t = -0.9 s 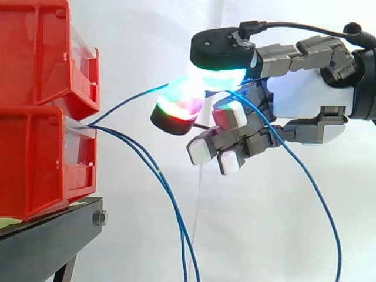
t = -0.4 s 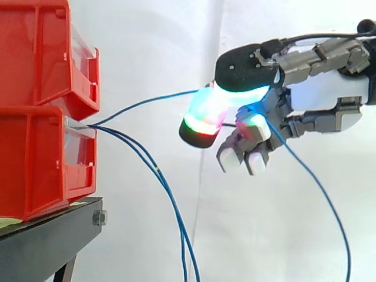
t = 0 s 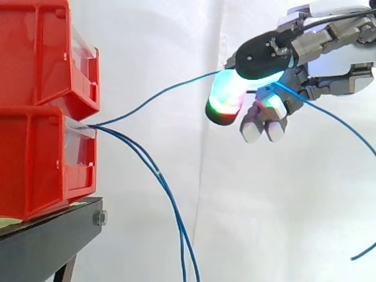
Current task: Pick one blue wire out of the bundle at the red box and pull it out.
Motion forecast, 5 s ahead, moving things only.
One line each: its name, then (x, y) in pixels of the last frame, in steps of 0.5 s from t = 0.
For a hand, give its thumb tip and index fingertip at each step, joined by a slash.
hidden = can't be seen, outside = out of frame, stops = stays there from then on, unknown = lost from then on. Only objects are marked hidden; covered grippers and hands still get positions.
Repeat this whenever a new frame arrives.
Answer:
blue wire: (264, 82) (277, 133) (271, 110) (263, 89) (269, 94) (274, 95) (271, 89) (273, 86) stops
robot hand with glowing fingertips: (244, 80)/(230, 77) (251, 127)/(243, 122) (239, 100)/(230, 98) (239, 76)/(228, 74) (251, 82)/(239, 84) (251, 79)/(242, 87) (251, 75)/(243, 83) (291, 81)/(276, 93) (297, 82)/(282, 95) stops

